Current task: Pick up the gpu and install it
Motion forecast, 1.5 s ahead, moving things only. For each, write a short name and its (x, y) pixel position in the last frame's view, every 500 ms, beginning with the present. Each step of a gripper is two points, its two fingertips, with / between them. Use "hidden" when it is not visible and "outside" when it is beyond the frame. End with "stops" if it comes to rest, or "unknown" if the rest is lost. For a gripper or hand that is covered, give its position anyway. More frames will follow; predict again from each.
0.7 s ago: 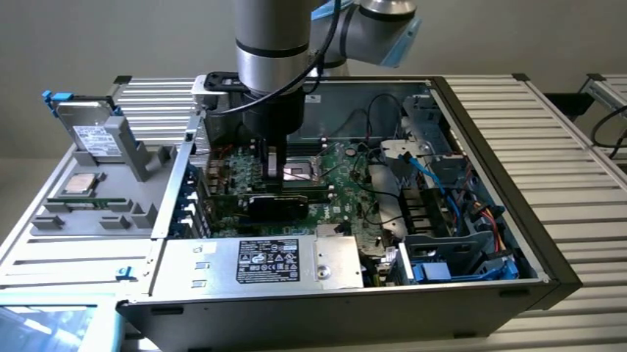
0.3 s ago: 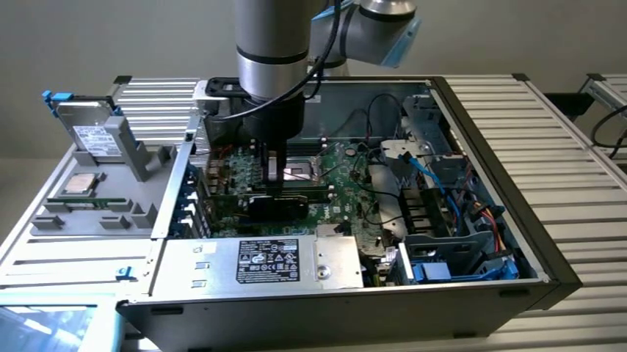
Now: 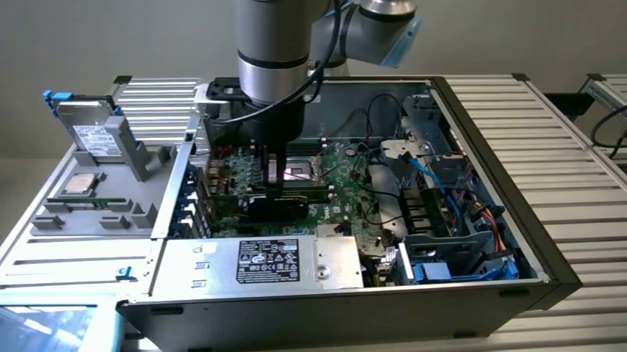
gripper: (275, 194)/(275, 195) (274, 193)/(274, 194) (273, 183)/(273, 184) (272, 178)/(272, 179)

